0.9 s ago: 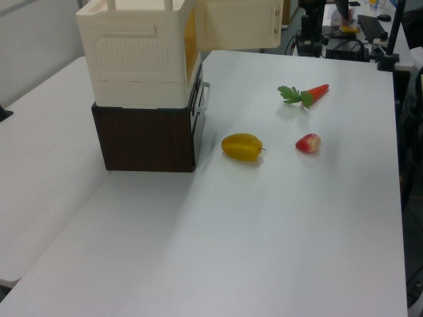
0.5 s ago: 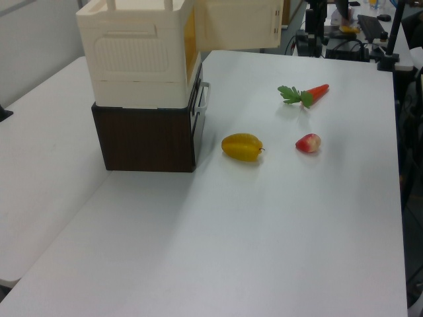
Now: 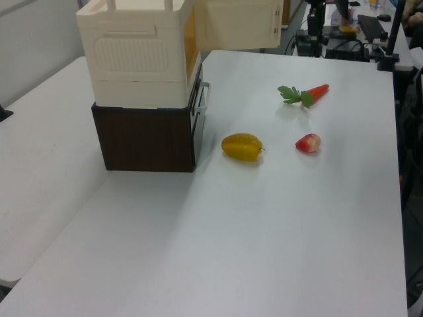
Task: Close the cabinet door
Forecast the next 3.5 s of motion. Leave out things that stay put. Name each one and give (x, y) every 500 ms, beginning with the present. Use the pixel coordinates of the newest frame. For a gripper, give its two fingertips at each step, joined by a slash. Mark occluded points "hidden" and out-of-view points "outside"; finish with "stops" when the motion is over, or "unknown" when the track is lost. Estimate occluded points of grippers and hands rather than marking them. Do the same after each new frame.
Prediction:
cream cabinet door: (239, 22) (239, 22) (239, 22) (238, 26) (224, 35) (196, 40) (192, 40) (192, 40)
gripper: (319, 42)/(316, 48) (310, 42)/(310, 42) (301, 22)/(301, 22) (278, 21)/(278, 21) (255, 33)/(255, 33) (231, 52)/(231, 52) (196, 70)/(196, 71) (190, 67)/(190, 67)

